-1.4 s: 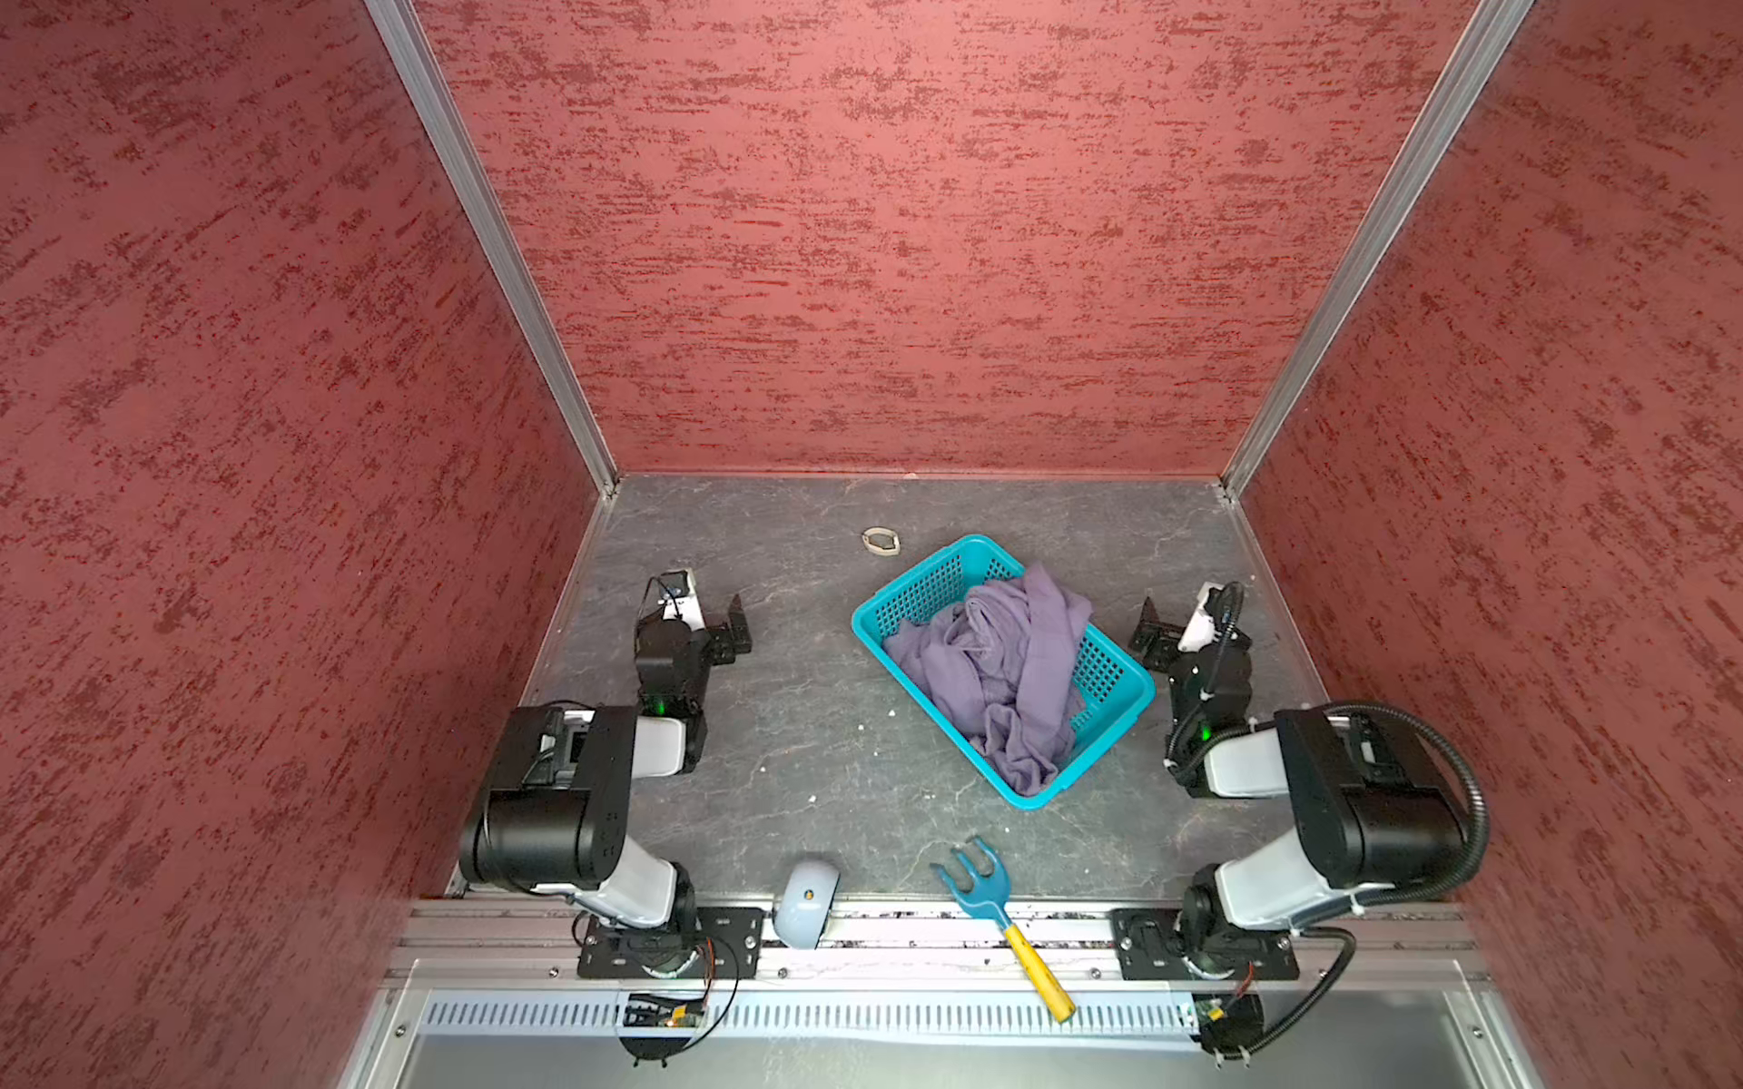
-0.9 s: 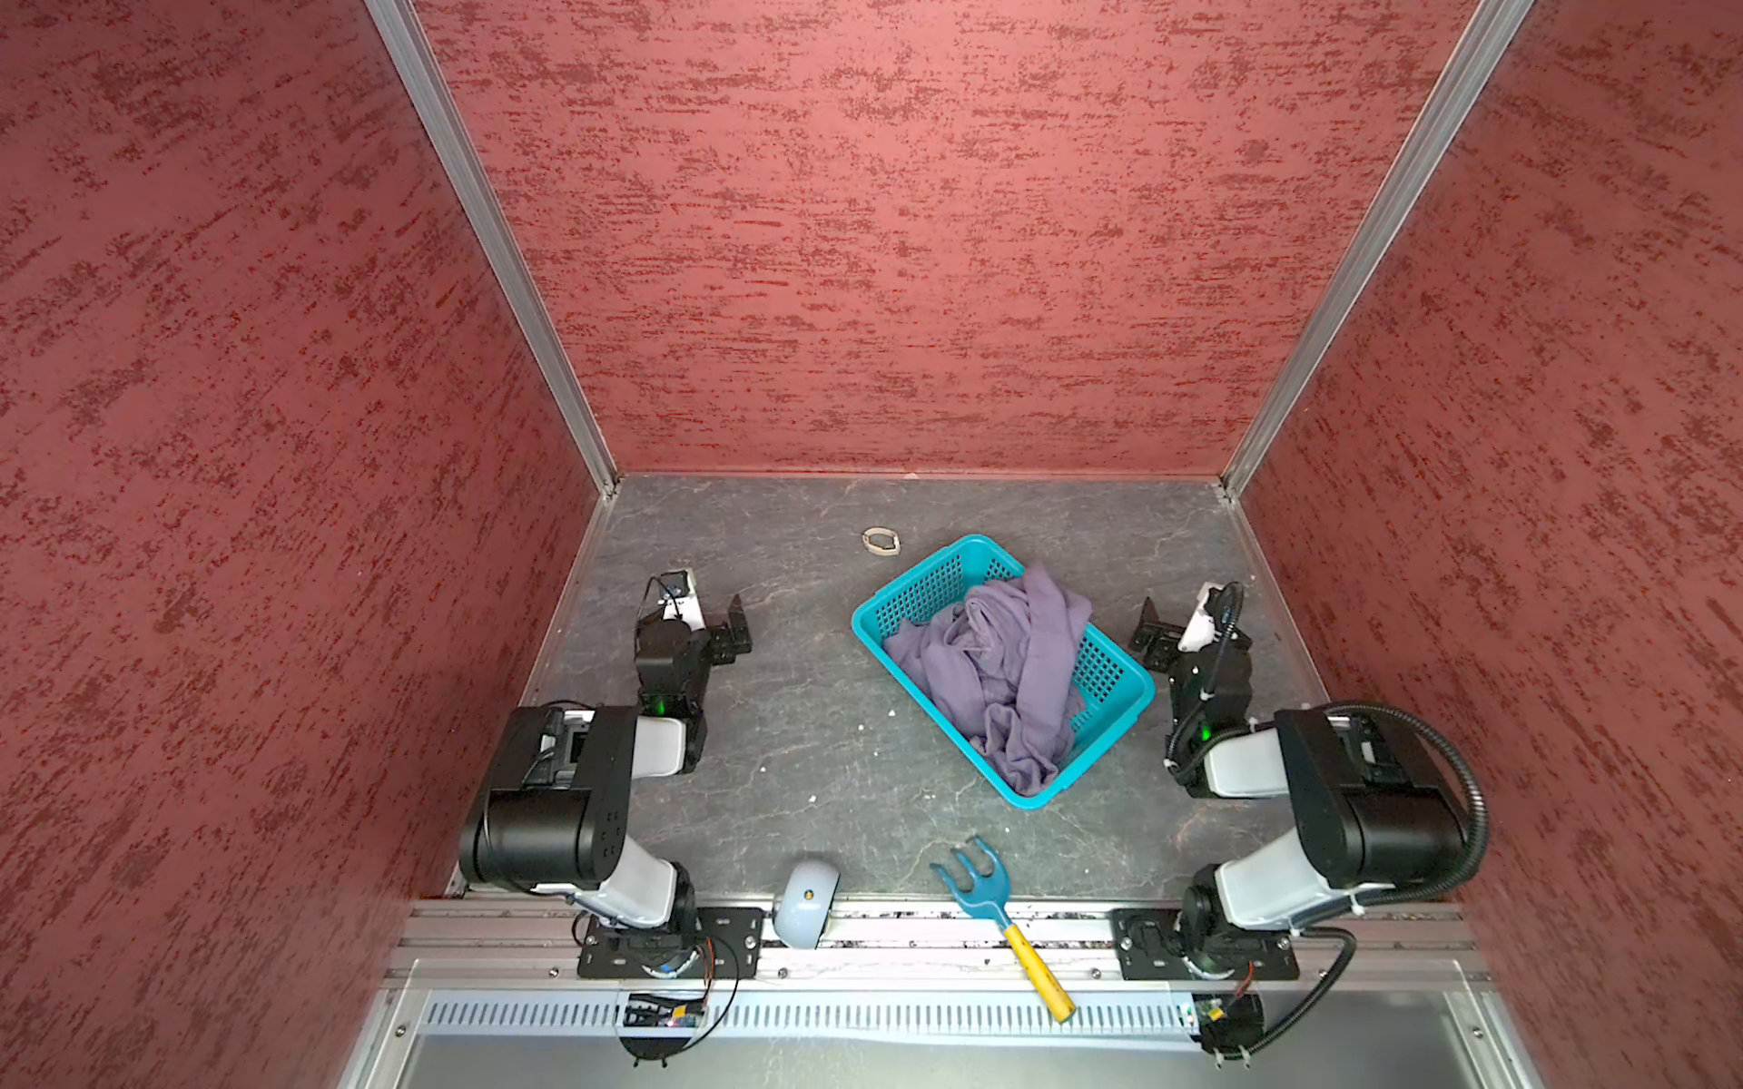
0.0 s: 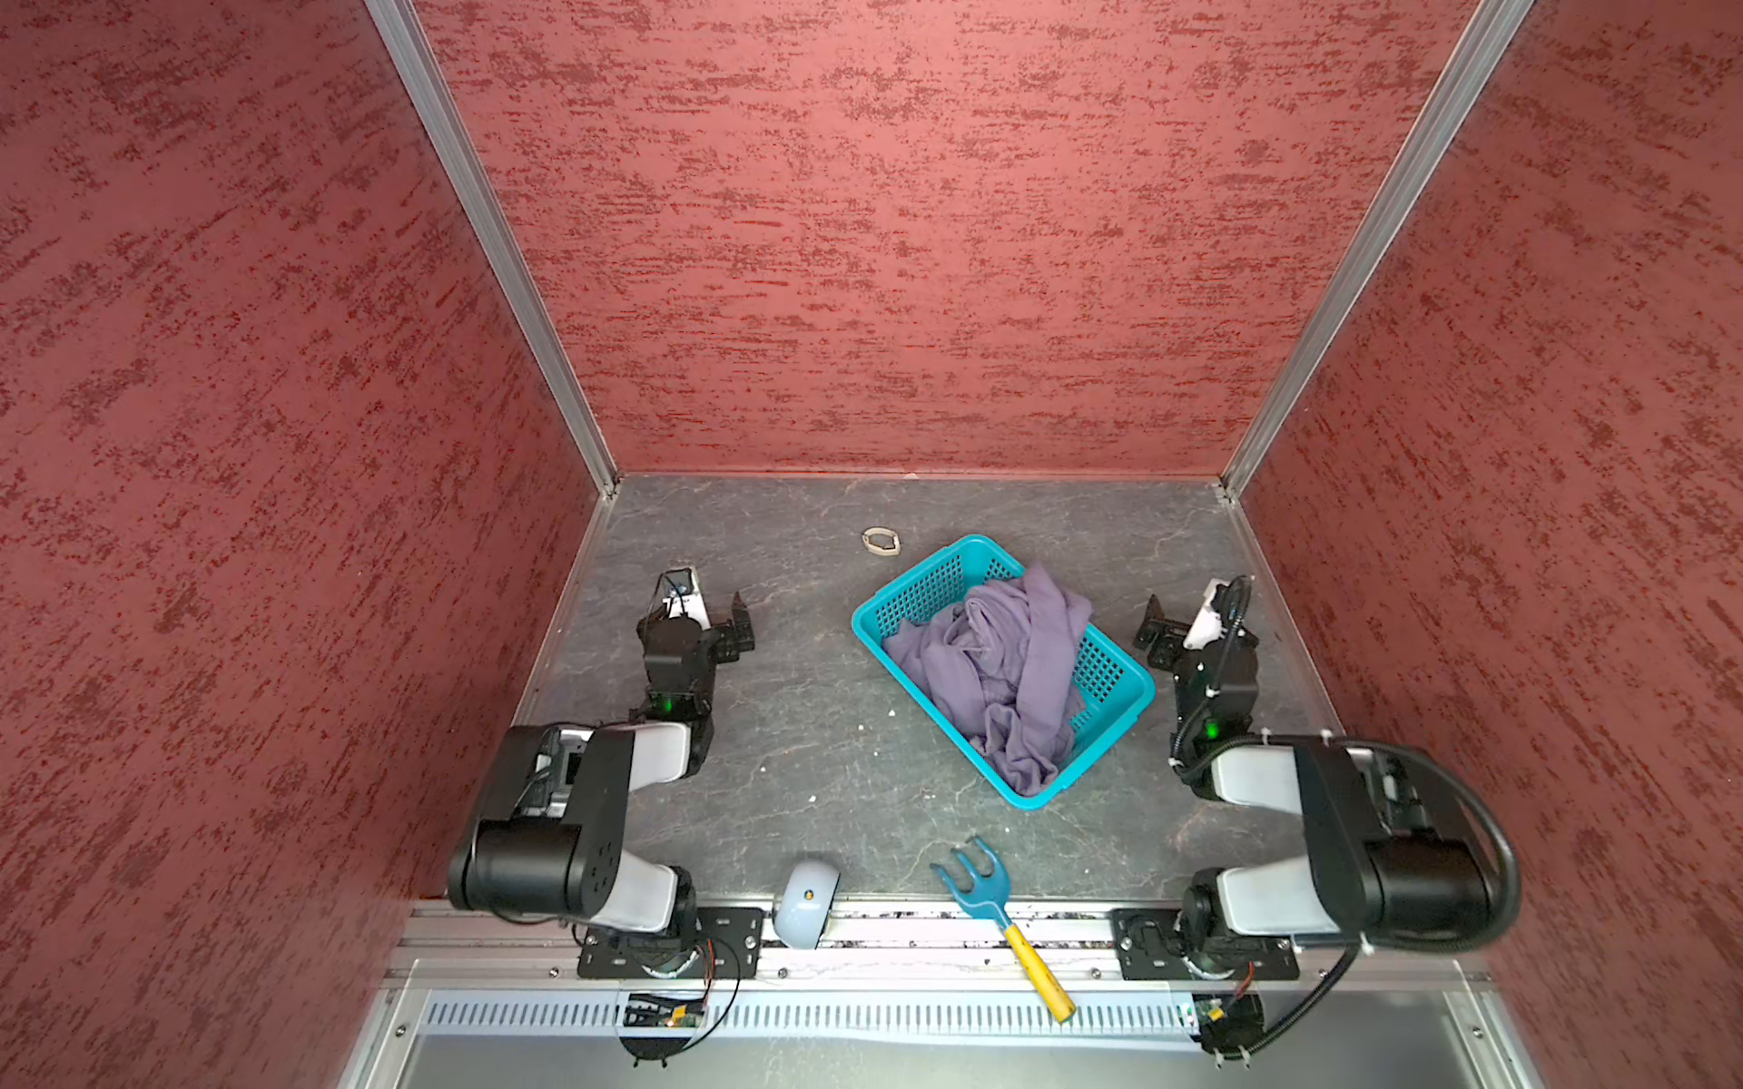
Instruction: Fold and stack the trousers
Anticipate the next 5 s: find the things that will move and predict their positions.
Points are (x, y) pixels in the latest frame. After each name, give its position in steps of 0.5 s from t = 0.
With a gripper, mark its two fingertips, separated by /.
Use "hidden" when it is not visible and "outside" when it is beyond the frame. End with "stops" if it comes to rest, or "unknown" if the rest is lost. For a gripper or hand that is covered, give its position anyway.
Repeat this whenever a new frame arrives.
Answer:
purple trousers: (999, 670) (998, 670) (997, 670) (997, 670) (998, 670) (1019, 660) (1051, 634) (1070, 615) (1075, 605) (1101, 561) (1118, 530)
teal plastic basket: (1002, 670) (1000, 670) (998, 670) (998, 670) (1001, 670) (1023, 662) (1053, 636) (1066, 615) (1078, 609) (1108, 573) (1124, 551)
robot's left gripper: (671, 605)/(736, 595) (639, 516)/(701, 479) (764, 551)/(799, 531) (828, 614)/(861, 599) (870, 646)/(902, 631) (894, 651)/(925, 638) (911, 631)/(963, 612) (909, 603)/(946, 589) (949, 631)/(983, 620) (1006, 610)/(1040, 601) (1017, 589)/(1068, 576)
robot's right gripper: (1156, 597)/(1223, 614) (1174, 578)/(1238, 615) (1096, 647)/(1139, 671) (1098, 633)/(1139, 660) (1121, 654)/(1171, 686) (1111, 713)/(1133, 729) (1178, 583)/(1209, 606) (1132, 537)/(1201, 564) (1067, 641)/(1119, 654) (1134, 551)/(1135, 551) (1189, 464)/(1190, 464)

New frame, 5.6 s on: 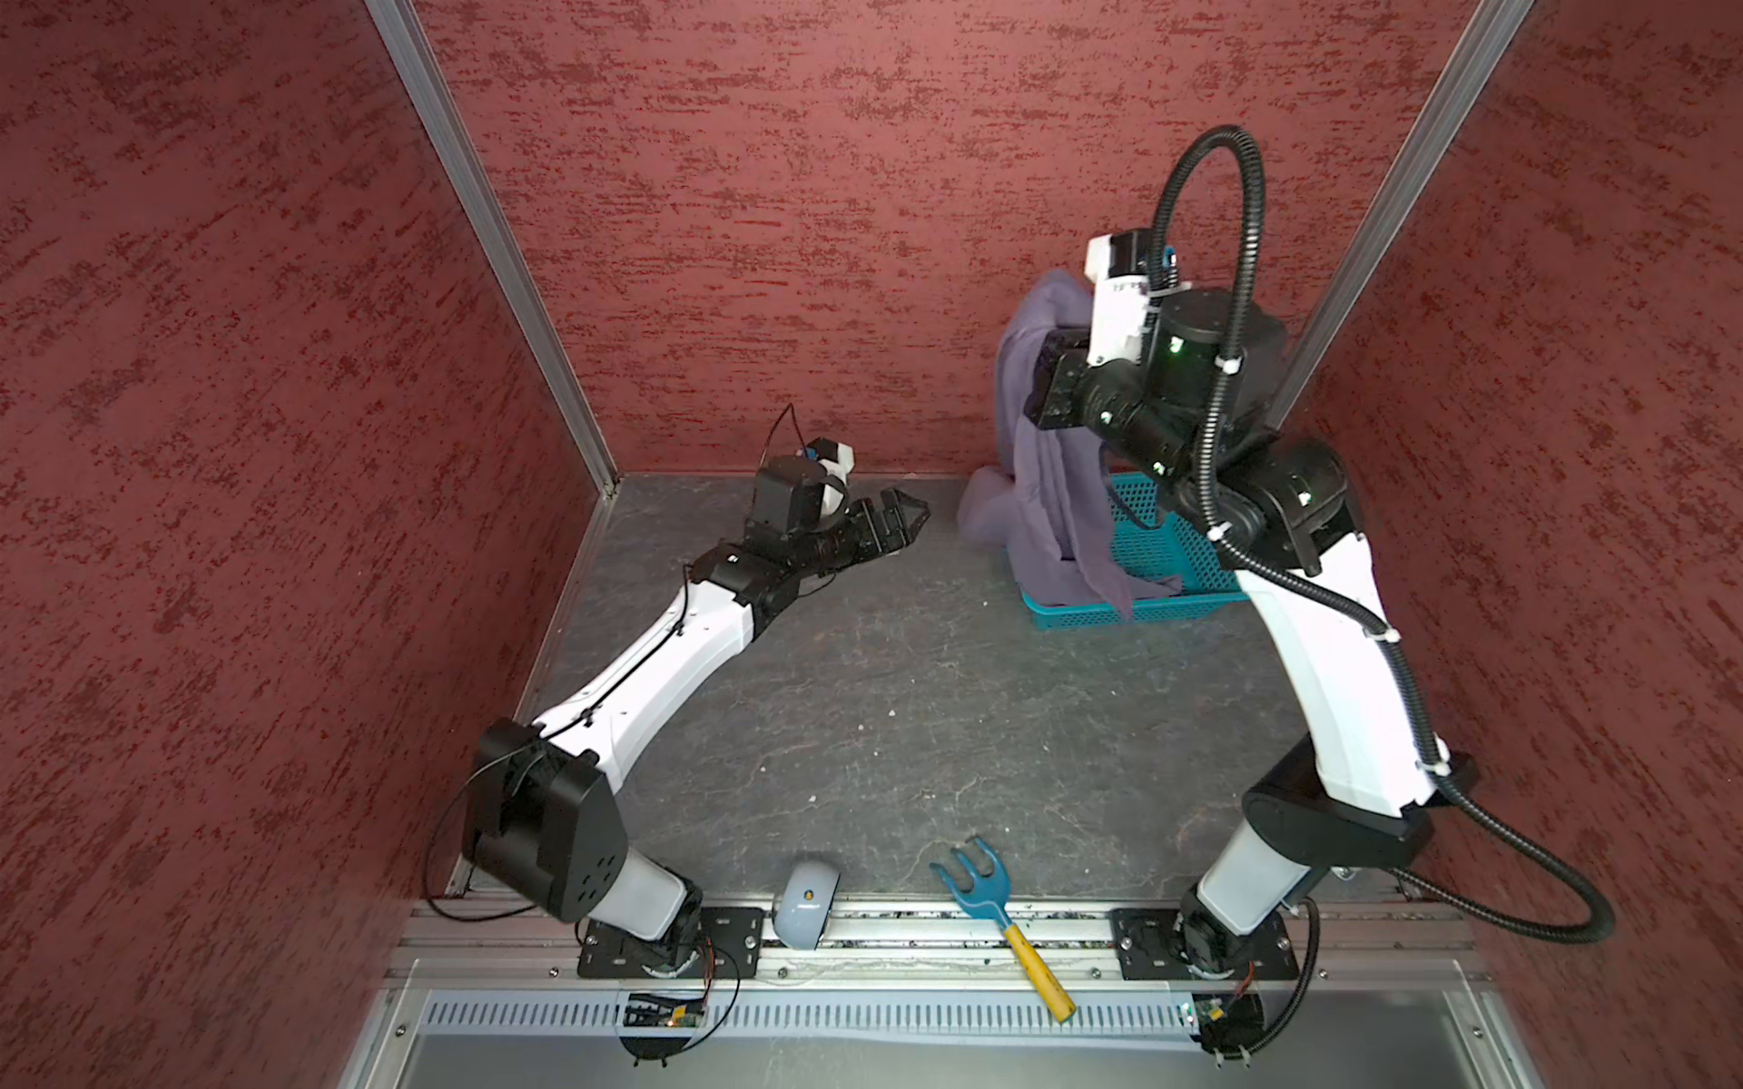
purple trousers: (1054, 468) (940, 585) (923, 651) (935, 655) (940, 656) (937, 634) (855, 632) (844, 648) stops
teal plastic basket: (1125, 550) (1100, 558) (1089, 561) (1089, 561) (1089, 561) (1089, 561) (1092, 561) (1100, 558) (1147, 542) stops
robot's left gripper: (877, 531)/(927, 509) (790, 566)/(842, 537) (837, 566)/(899, 554) (988, 594)/(1051, 621) (1027, 595)/(1075, 622) (1023, 568)/(1024, 568) (789, 569)/(791, 569) (721, 641)/(781, 611) (736, 633)/(795, 605) (735, 629)/(795, 602) (763, 609)/(824, 585)
robot's right gripper: (1031, 339)/(1032, 338) (862, 500)/(868, 497) (984, 594)/(1031, 589) (1102, 601)/(1135, 618) (1096, 589)/(1125, 607) (1114, 596)/(1135, 609) (1010, 559)/(1048, 565) (982, 576)/(1014, 576) (1025, 539)/(1041, 540) (1040, 519)/(1051, 517) (1086, 580)/(1115, 581)

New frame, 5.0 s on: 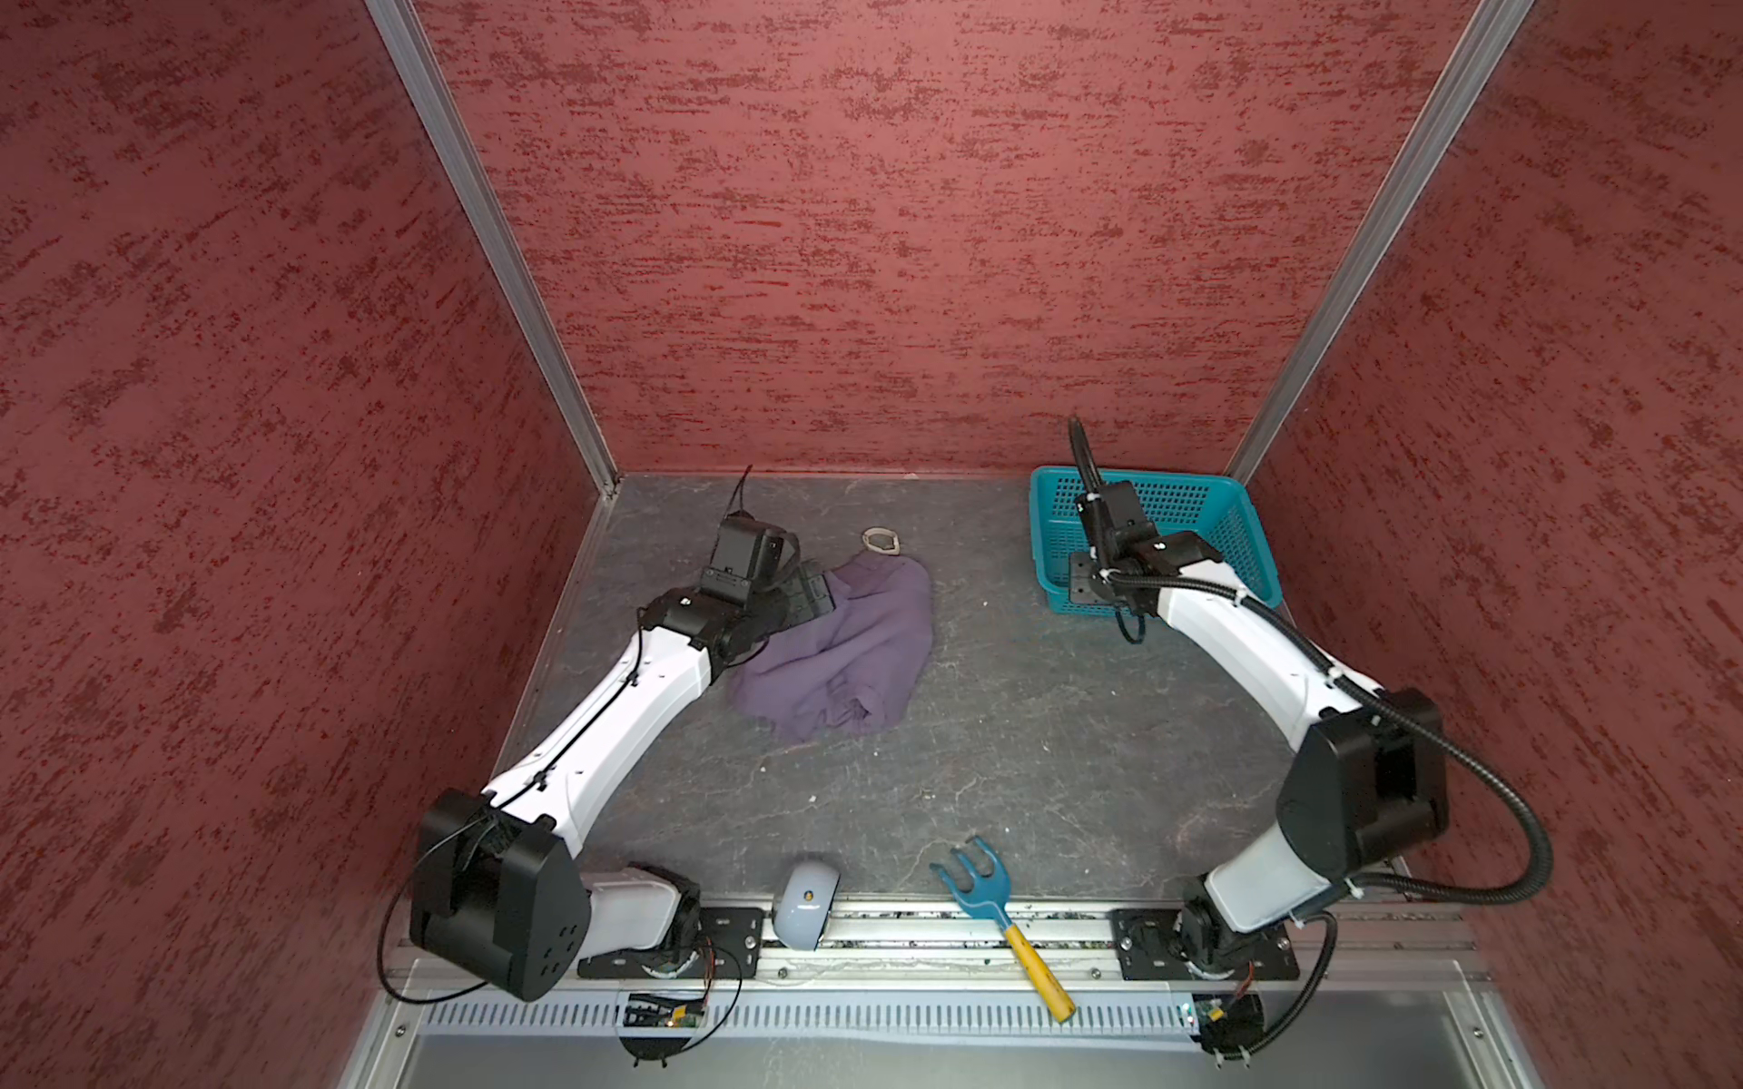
purple trousers: (844, 648) (844, 648) (844, 648) (844, 648) (846, 639) (849, 616) (853, 594) (842, 598) (808, 643) (795, 662) (795, 662)
teal plastic basket: (1152, 542) (1149, 529) (1144, 511) stops
robot's left gripper: (763, 609)/(824, 585) (758, 605)/(821, 581) (755, 609)/(819, 585) (765, 614)/(830, 593) (780, 631)/(847, 618) (845, 651)/(855, 650) (911, 552)/(912, 552) (718, 571)/(739, 554) (797, 587)/(853, 566) (908, 629)/(950, 627) (967, 598)/(968, 598)
robot's right gripper: (1086, 580)/(1115, 580) (1130, 612)/(1152, 619) (1158, 582)/(1181, 590) (1204, 568)/(1227, 577) (1153, 570)/(1198, 588) (996, 605)/(1045, 611) (986, 603)/(1030, 609) (988, 584)/(1033, 589) (967, 602)/(1011, 607) (1001, 580)/(1048, 586) (1081, 548)/(1136, 560)

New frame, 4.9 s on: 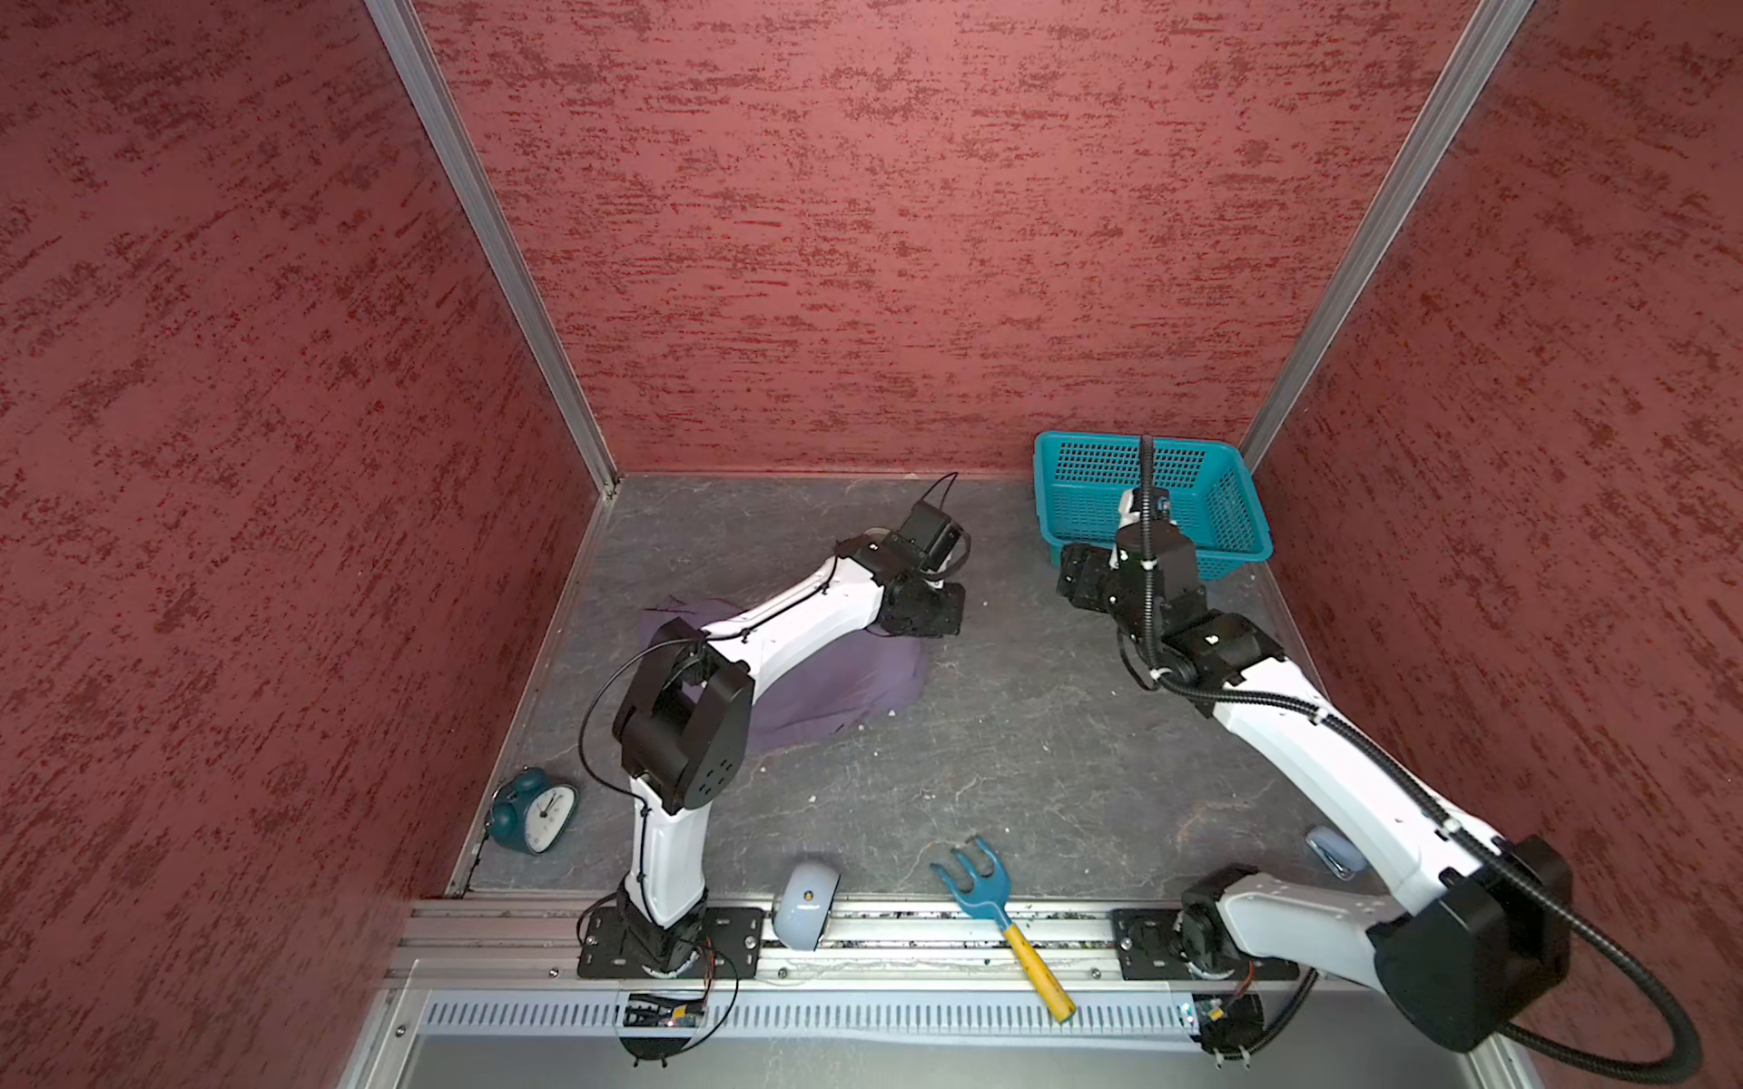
purple trousers: (795, 662) (795, 662) (795, 662) (871, 641) (962, 648) (974, 657) (967, 663) (969, 663) (972, 662) (977, 662) (1004, 666)
robot's left gripper: (946, 625)/(947, 625) (934, 519)/(988, 526) (895, 614)/(940, 618) (989, 557)/(990, 557) (864, 474)/(865, 474) (795, 606)/(829, 577) (879, 606)/(931, 599) (875, 623)/(876, 623) (729, 616)/(764, 590) (792, 623)/(836, 596) (869, 620)/(870, 620)
robot's right gripper: (1065, 551)/(1118, 561) (1098, 554)/(1155, 569) (1108, 560)/(1166, 579) (1105, 564)/(1163, 584) (1105, 563)/(1163, 583) (1088, 568)/(1134, 583) (1058, 585)/(1099, 596) (1045, 597)/(1083, 606) (927, 607)/(974, 601) (929, 628)/(930, 627) (957, 591)/(959, 591)

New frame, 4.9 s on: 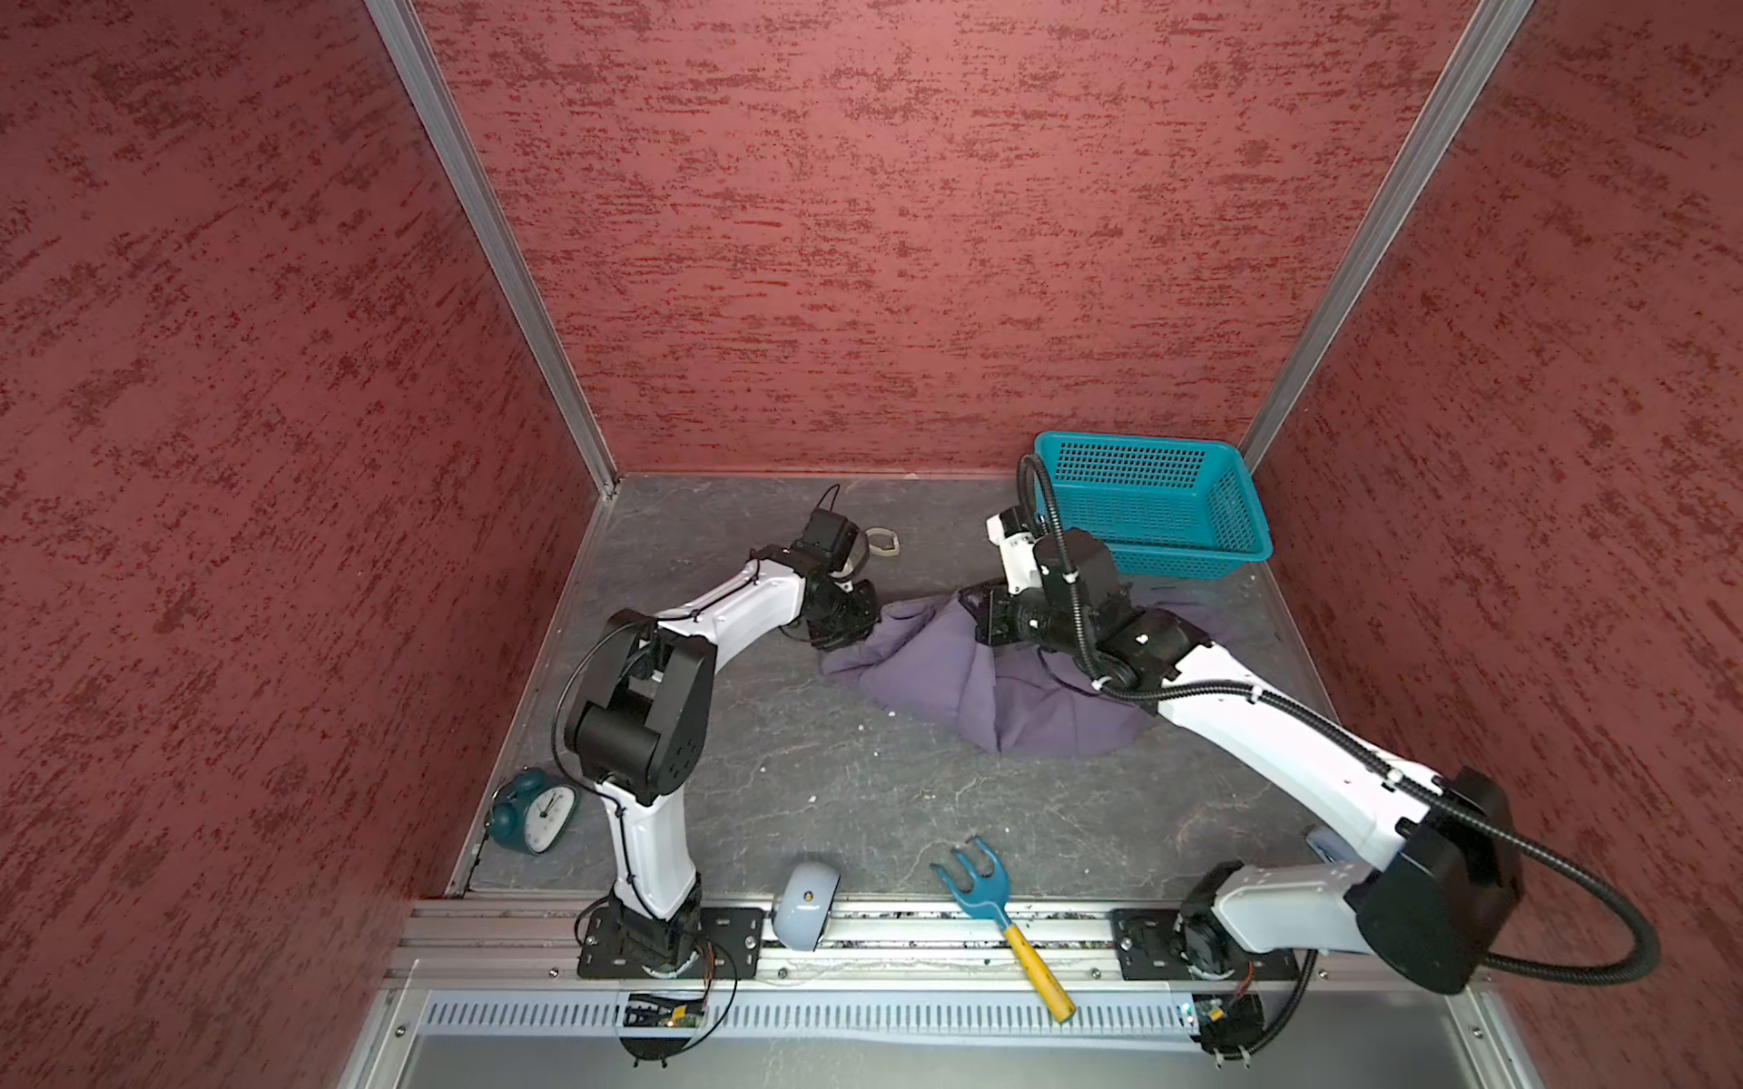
purple trousers: (1008, 667) (977, 663) (914, 692) (877, 713) (877, 713) (877, 713) (882, 711) (929, 672) (958, 610) (934, 615) (887, 643)
robot's left gripper: (871, 634)/(875, 632) (678, 544)/(704, 503) (704, 583)/(742, 543) (747, 636)/(790, 611) (734, 696)/(753, 685) (734, 810)/(768, 787) (733, 845)/(775, 814) (757, 726)/(760, 723) (699, 540)/(702, 537) (658, 519)/(660, 516) (664, 553)/(666, 550)
robot's right gripper: (961, 595)/(963, 595) (765, 634)/(767, 632) (800, 674)/(829, 651) (990, 611)/(1028, 610) (1054, 648)/(1108, 658) (1121, 673)/(1168, 699) (1106, 669)/(1142, 691) (1127, 658)/(1128, 658) (1248, 524)/(1249, 525) (1223, 504)/(1224, 505) (1075, 558)/(1109, 565)

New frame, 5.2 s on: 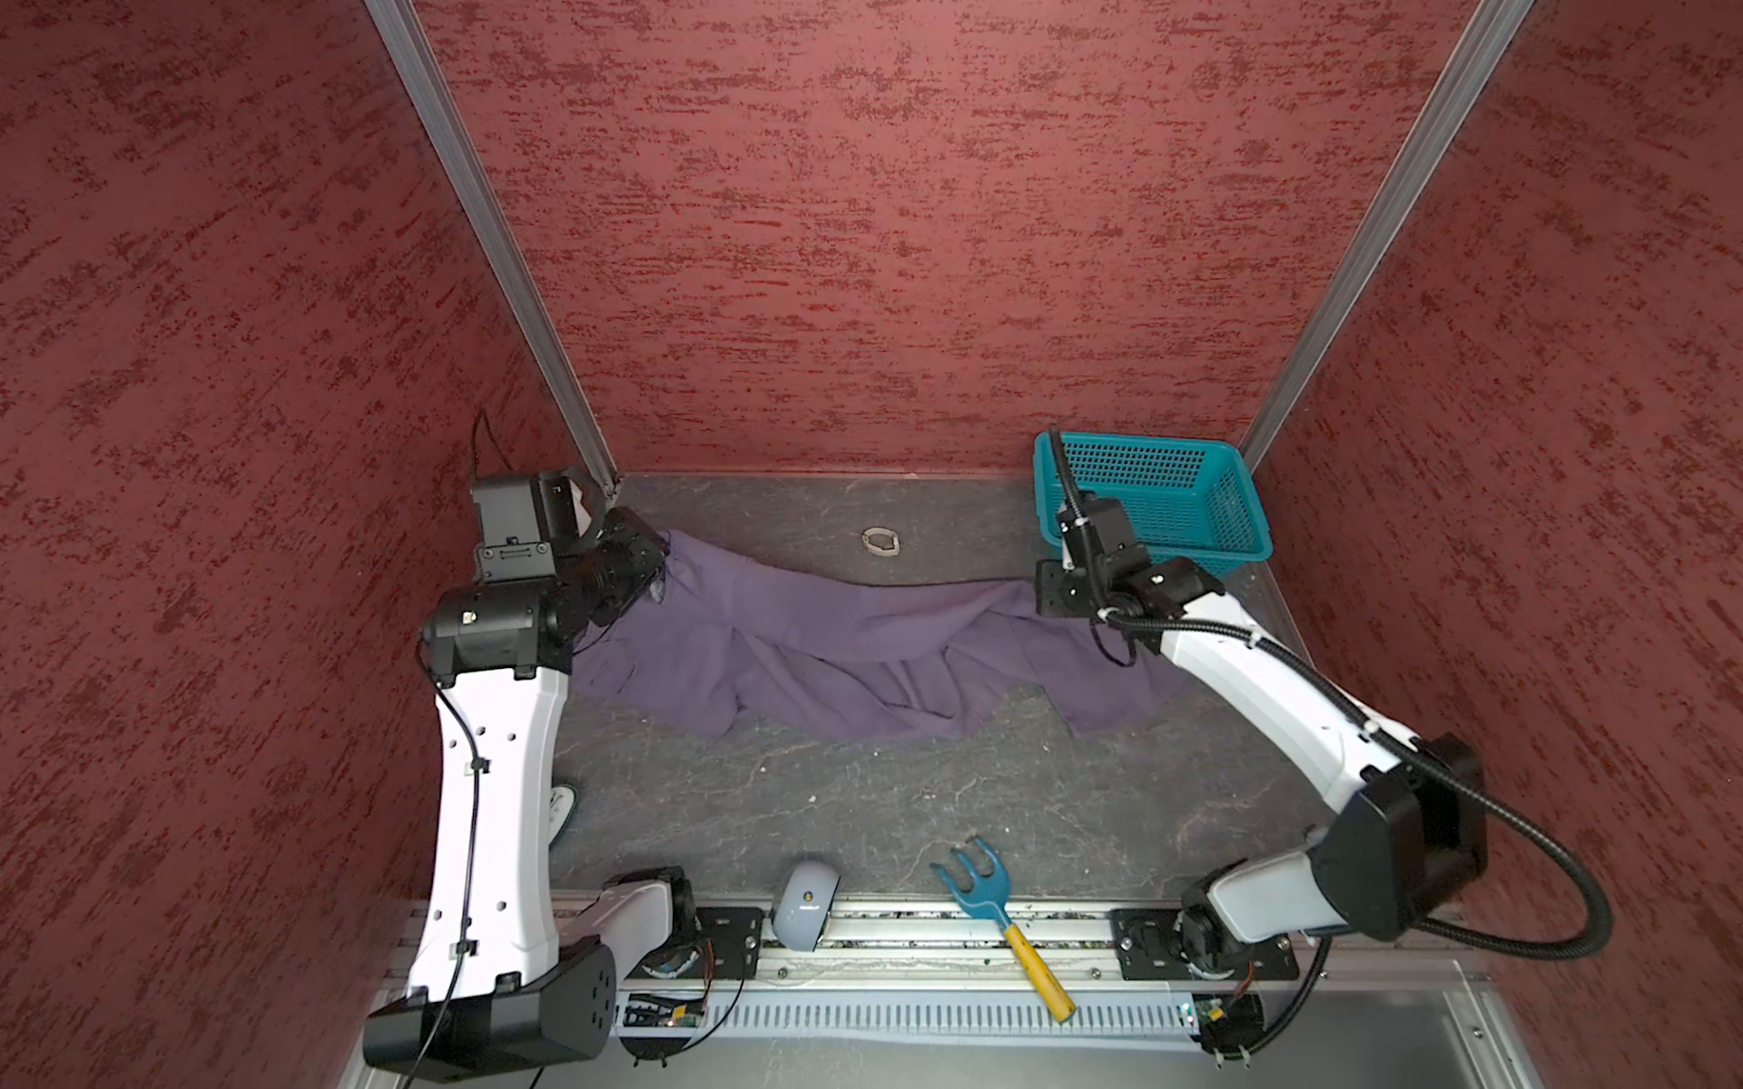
purple trousers: (871, 648) (852, 650) (843, 651) (852, 646) (915, 633) (952, 654) (916, 685) (901, 697) stops
robot's left gripper: (658, 546)/(661, 543) (659, 550)/(662, 547) (655, 557)/(658, 554) (652, 555)/(654, 552) (652, 552)/(655, 549) (636, 568)/(638, 565) (647, 589)/(648, 586) stops
robot's right gripper: (1041, 583)/(1076, 583) (954, 696)/(1003, 685) (964, 688)/(1005, 687) (1025, 658)/(1026, 658) (1226, 549)/(1228, 550) (1305, 599)/(1307, 599) (1115, 675)/(1132, 682) (1168, 636)/(1197, 654) (1138, 661)/(1157, 672) (1218, 659)/(1218, 659) (1277, 615)/(1302, 639)

